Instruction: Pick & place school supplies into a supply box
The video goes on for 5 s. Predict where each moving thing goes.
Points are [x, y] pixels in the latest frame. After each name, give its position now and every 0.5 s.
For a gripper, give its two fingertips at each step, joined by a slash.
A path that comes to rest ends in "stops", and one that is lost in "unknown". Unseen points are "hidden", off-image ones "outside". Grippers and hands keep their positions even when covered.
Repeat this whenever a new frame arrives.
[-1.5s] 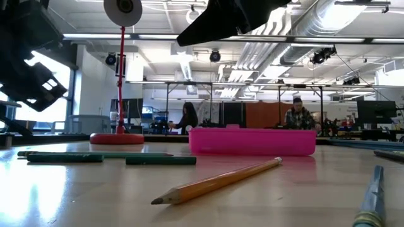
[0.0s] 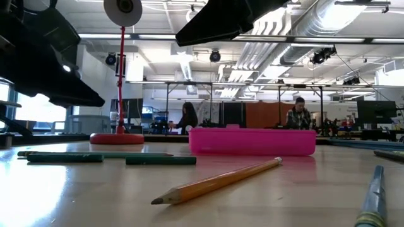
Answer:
green pencil: [95, 154] [95, 154] [95, 154] [104, 152] [131, 139] [172, 105] [232, 76] [240, 116] hidden hidden hidden
pink supply box: [252, 141] [252, 141] [252, 141] [252, 141] [252, 141] [252, 141] [252, 141] [252, 141] [252, 141] [252, 141] [241, 141]
robot's left gripper: [103, 104]/[96, 97] [113, 143]/[108, 146] [113, 172]/[110, 177] [122, 172]/[121, 173] [151, 149]/[151, 149] [194, 103]/[194, 102] [252, 79]/[253, 79] [257, 116]/[259, 115] [251, 126]/[255, 125] [242, 105]/[246, 102] [204, 136]/[206, 137]
robot's right gripper: [179, 39]/[180, 41] [178, 39]/[180, 41] [178, 39]/[180, 41] [178, 38]/[180, 41] [185, 14]/[185, 19] [196, 2]/[197, 7] outside outside outside outside outside

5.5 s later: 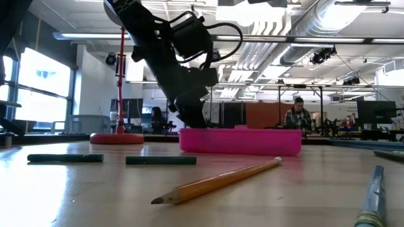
black pen: [393, 156] [393, 156] [393, 156] [393, 156] [393, 156] [398, 158] [397, 159] [380, 147] [299, 100] [237, 113] hidden
robot's left gripper: [207, 136]/[207, 136] [215, 108]/[216, 107] [180, 1]/outside outside outside outside outside outside outside outside outside
robot's right gripper: outside outside/[261, 1] [348, 63]/[340, 62] outside [403, 144]/[388, 143] outside outside/[397, 170] [369, 164]/[368, 164] [245, 55]/[244, 55] [208, 110]/[208, 110] [209, 122]/[210, 121]

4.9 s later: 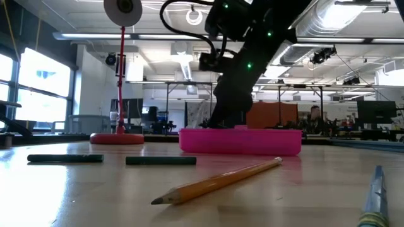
dark green crayon: [161, 161] [161, 161] [161, 161] [161, 161] [161, 161] [161, 161] [161, 161] [161, 161] [161, 161] [170, 154] [208, 98]
dark crayon: hidden hidden hidden hidden [14, 151] [78, 153] [142, 155] [206, 157] [239, 157] [263, 158] [269, 158]
robot's left gripper: outside [48, 65]/[52, 64] [2, 102]/[8, 102] outside outside [35, 134]/[40, 133] [82, 132]/[87, 130] [100, 132]/[101, 129] [114, 111]/[115, 108] [115, 111]/[115, 108] [118, 108]/[119, 105]
robot's right gripper: [211, 124]/[212, 123] [206, 125]/[208, 123] [206, 125]/[207, 124] [205, 125]/[207, 125] [205, 125]/[207, 125] [203, 123]/[205, 123] [186, 100]/[187, 102] [187, 106]/[187, 107] [162, 160]/[162, 156] [163, 199]/[163, 198] [205, 99]/[205, 99]

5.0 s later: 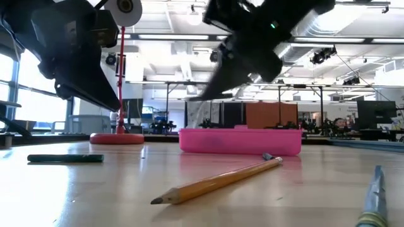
dark green crayon: [66, 158] [66, 158] [66, 158] [66, 158] [66, 158] [66, 158] [66, 158] [66, 158] [66, 158] [103, 136] [149, 109]
robot's left gripper: [118, 108]/[119, 105] [108, 114]/[109, 111] [83, 141]/[84, 139] [71, 148]/[73, 148] [113, 135]/[114, 133] [122, 113]/[112, 106] [91, 136]/[79, 136] [95, 179]/[89, 187] [81, 190]/[77, 196] [79, 188]/[78, 189] [164, 118]/[165, 117]
robot's right gripper: [205, 99]/[205, 99] [235, 131]/[236, 131] [225, 131]/[227, 131] [217, 119]/[220, 119] [209, 98]/[211, 100] [202, 83]/[204, 86] [200, 81]/[203, 85] [198, 77]/[201, 81] [199, 76]/[201, 81] [199, 75]/[201, 80] [204, 41]/[205, 51]

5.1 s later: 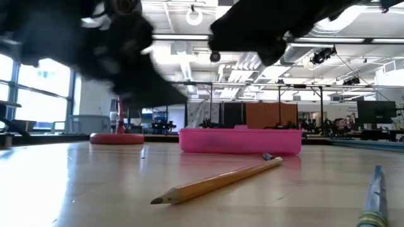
dark green crayon: [158, 103] [212, 89] hidden hidden hidden hidden hidden hidden hidden hidden hidden
orange pencil: [217, 182] [217, 182] [217, 182] [217, 182] [217, 182] [216, 182] [211, 183] [208, 158] [243, 59] hidden hidden
shiny blue pencil: [376, 199] [376, 199] [376, 199] [377, 199] [378, 199] [365, 199] stops
robot's left gripper: [186, 104]/[187, 102] [229, 92]/[231, 91] [240, 122]/[242, 121] [248, 126]/[254, 124] [249, 45]/[253, 38] outside outside outside outside outside outside
robot's right gripper: [212, 33]/[212, 43] [271, 60]/[266, 69] [286, 91]/[282, 96] [289, 103]/[280, 102] [286, 113]/[278, 112] [256, 150]/[246, 147] [248, 211]/[235, 205] [233, 188]/[231, 188] [227, 64]/[227, 64] [230, 126]/[230, 126] [230, 127]/[231, 125]

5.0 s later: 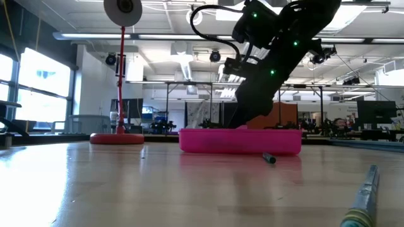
robot's right gripper: [230, 127]/[231, 125] [300, 84]/[297, 84] outside outside outside outside outside [362, 110]/[361, 110] [246, 92]/[246, 92] [255, 140]/[254, 138] [243, 111]/[238, 109]

